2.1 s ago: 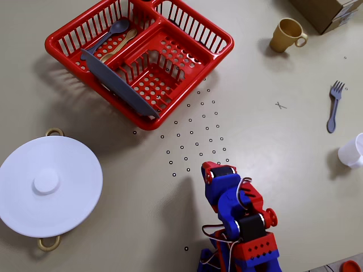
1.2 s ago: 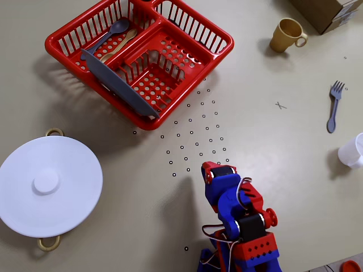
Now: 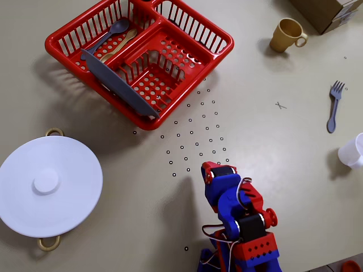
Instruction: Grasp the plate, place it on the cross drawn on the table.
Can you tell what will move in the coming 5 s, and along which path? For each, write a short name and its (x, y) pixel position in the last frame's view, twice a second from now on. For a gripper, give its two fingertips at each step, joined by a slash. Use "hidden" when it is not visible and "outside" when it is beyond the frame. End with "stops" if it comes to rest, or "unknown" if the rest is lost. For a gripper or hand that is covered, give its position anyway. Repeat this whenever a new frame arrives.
grey-blue plate: (119, 85) (119, 85) (119, 85) (119, 85) (119, 85) (119, 85) (119, 85) (117, 87) (119, 87) (139, 88) (170, 90)
red and blue gripper: (205, 164)/(202, 168) (185, 142)/(187, 146) (168, 131)/(177, 131) (150, 120)/(166, 117) (142, 116)/(158, 110) (135, 114)/(151, 105) (128, 113)/(143, 100) (129, 108)/(137, 101) (132, 105)/(136, 101) (149, 105)/(153, 101) (176, 106)/(181, 103)

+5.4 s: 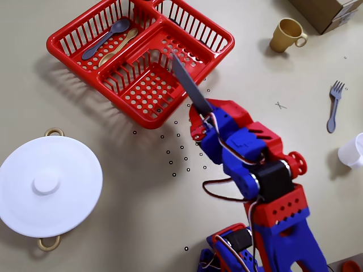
grey-blue plate: (194, 92) (246, 98) (279, 106) (280, 106) stops
red and blue gripper: (198, 107)/(203, 104) (247, 110)/(252, 108) (275, 111)/(280, 109) (270, 113)/(274, 110) (265, 114)/(268, 111) (254, 124)/(260, 117) (236, 135)/(245, 126) (218, 128)/(223, 128) (211, 121)/(212, 124) (210, 118)/(208, 121) (213, 125)/(211, 129)

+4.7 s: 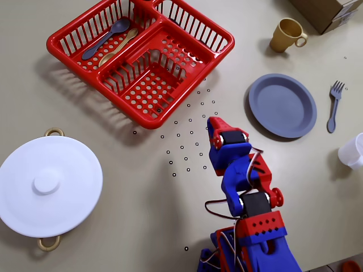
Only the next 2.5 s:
red and blue gripper: (212, 117)/(209, 121) (214, 128)/(211, 131) (214, 133)/(211, 136) (214, 141)/(211, 144) (214, 152)/(212, 156) (214, 163)/(212, 167)

